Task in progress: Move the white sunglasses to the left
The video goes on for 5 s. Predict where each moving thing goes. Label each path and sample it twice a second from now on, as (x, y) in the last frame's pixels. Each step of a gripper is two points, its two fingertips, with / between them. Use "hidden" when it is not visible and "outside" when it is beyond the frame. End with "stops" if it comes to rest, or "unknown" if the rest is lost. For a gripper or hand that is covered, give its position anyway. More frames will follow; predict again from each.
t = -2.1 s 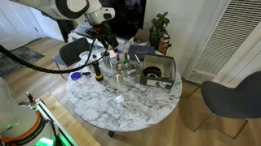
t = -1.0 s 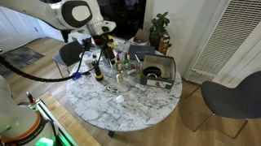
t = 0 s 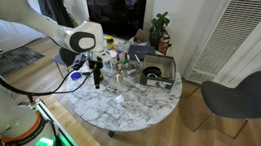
white sunglasses: (111, 90) (111, 90) (111, 90) (111, 90) (111, 90) (111, 90) (111, 90) (111, 90) (112, 90) (110, 88) (104, 86)
gripper: (98, 88)/(98, 81) (97, 88)/(97, 80) (96, 90)/(98, 81) (99, 92)/(103, 83) (100, 90)/(104, 81) (103, 90)/(107, 81) (108, 92)/(111, 84) (109, 92)/(111, 87) (110, 90)/(111, 89) (110, 88)/(111, 87) (102, 87)/(102, 86)

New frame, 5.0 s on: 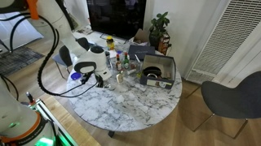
white sunglasses: (104, 86) (91, 83) (82, 80) (78, 77) (64, 73) (65, 69) (75, 68) (87, 65) (92, 65) (94, 64) (95, 64)
gripper: (102, 87)/(102, 86) (90, 85)/(90, 84) (82, 82)/(81, 81) (80, 78)/(79, 77) (65, 73)/(64, 73) (67, 68)/(65, 67) (77, 67)/(75, 66) (88, 64)/(87, 64) (95, 65)/(94, 65) (98, 67)/(96, 67) (98, 67)/(97, 66)

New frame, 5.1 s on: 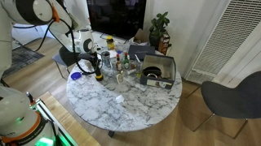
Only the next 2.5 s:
gripper: (97, 67)/(96, 67) (97, 66)/(96, 66) (98, 66)/(97, 66) (100, 66)/(99, 66) (101, 67)/(99, 67) (100, 60)/(93, 60)

